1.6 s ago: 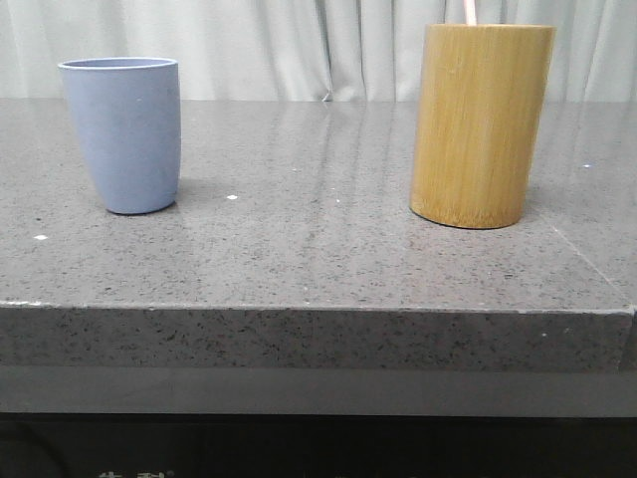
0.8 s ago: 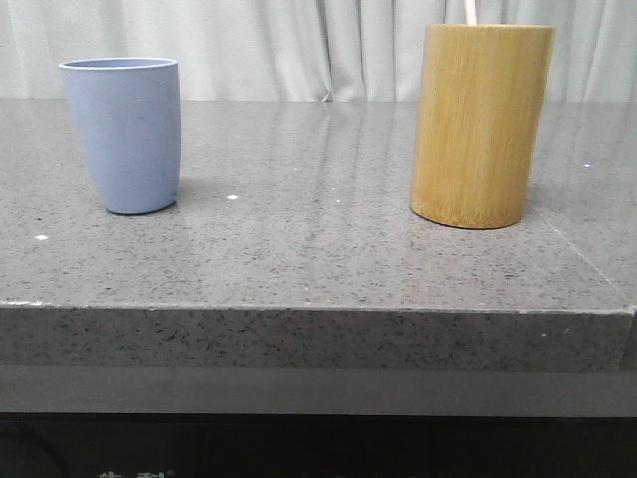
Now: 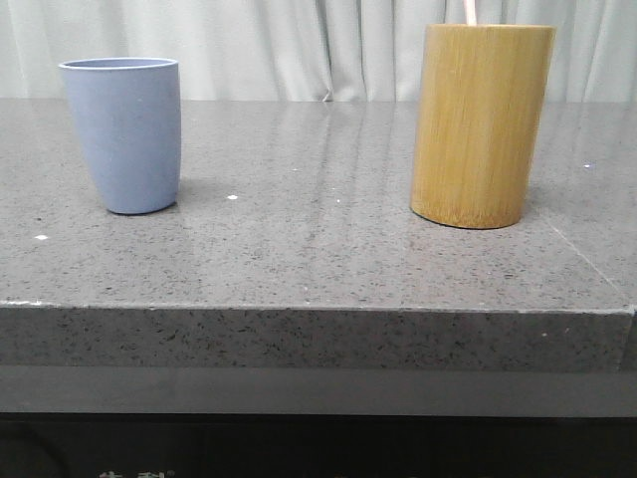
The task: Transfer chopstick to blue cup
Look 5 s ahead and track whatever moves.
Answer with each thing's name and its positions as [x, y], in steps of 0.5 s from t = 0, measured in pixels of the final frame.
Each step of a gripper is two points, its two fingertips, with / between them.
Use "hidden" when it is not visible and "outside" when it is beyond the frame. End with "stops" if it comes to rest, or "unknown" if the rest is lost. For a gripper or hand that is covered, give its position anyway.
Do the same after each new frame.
blue cup: [125, 134] [125, 134] [125, 134] [125, 134] [125, 134] [125, 134] [125, 134] [125, 132] [165, 116] [292, 102] [308, 139]
black gripper: outside outside outside outside outside outside [124, 41]/[222, 49] [146, 85]/[200, 92] [202, 104]/[222, 111] [328, 90]/[348, 97] [327, 106]/[373, 112]

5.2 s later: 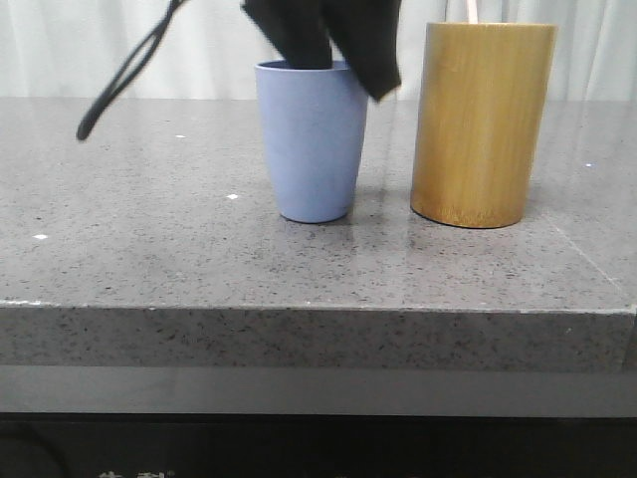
pink chopstick: [474, 36] [474, 36] [474, 36] [474, 36] [474, 35] [474, 29] [470, 11] [478, 1] [284, 40] [287, 41] [290, 42]

